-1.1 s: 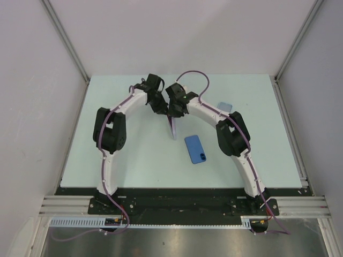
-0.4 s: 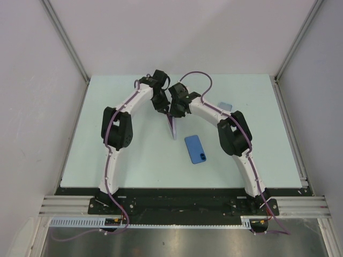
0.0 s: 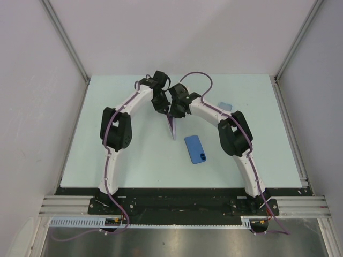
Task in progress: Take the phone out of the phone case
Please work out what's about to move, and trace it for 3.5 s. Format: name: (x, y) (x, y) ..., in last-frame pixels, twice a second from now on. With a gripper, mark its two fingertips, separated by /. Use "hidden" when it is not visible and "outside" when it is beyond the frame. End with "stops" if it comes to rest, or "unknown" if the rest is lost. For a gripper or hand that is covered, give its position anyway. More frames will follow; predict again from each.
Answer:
pink phone: (171, 126) (171, 126) (142, 136) (141, 137) (152, 128) (158, 138) stops
lilac phone case: (174, 127) (174, 127) (201, 115) (205, 114) stops
robot's left gripper: (165, 114)/(166, 113) (165, 113)/(166, 113) (140, 122)/(141, 122) (140, 123)/(141, 123) (148, 115)/(148, 115) (147, 122)/(159, 119) (129, 118)/(146, 116) (122, 135)/(139, 133)
robot's right gripper: (174, 116)/(175, 116) (175, 116)/(176, 116) (207, 107)/(208, 108) (209, 105)/(213, 107) (221, 101)/(233, 106) (235, 120)/(249, 126) (243, 130)/(258, 137) (245, 133)/(260, 140)

